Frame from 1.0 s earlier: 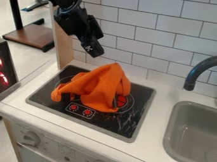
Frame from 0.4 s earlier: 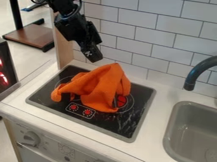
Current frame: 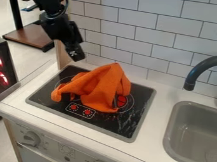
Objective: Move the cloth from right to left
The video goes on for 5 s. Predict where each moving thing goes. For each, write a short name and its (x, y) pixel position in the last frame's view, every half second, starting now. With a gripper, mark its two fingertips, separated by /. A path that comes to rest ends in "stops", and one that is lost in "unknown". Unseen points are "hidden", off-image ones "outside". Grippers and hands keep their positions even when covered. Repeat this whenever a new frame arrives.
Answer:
orange cloth: (96, 87) (96, 87) (96, 87) (96, 88) (97, 89) (98, 89) (98, 89) (97, 88) (91, 82) (87, 82) (87, 82)
black robot gripper: (78, 61)/(83, 56) (80, 68)/(85, 62) (81, 75)/(86, 69) (83, 82)/(88, 75) (87, 88)/(91, 79) (88, 90)/(92, 83) (88, 90)/(92, 85) (86, 83)/(91, 78) (77, 69)/(81, 66) (69, 73)/(74, 70) (69, 76)/(74, 73)

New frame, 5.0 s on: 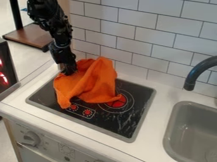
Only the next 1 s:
black robot gripper: (69, 76)/(74, 73) (69, 77)/(74, 74) (70, 72)/(77, 66)

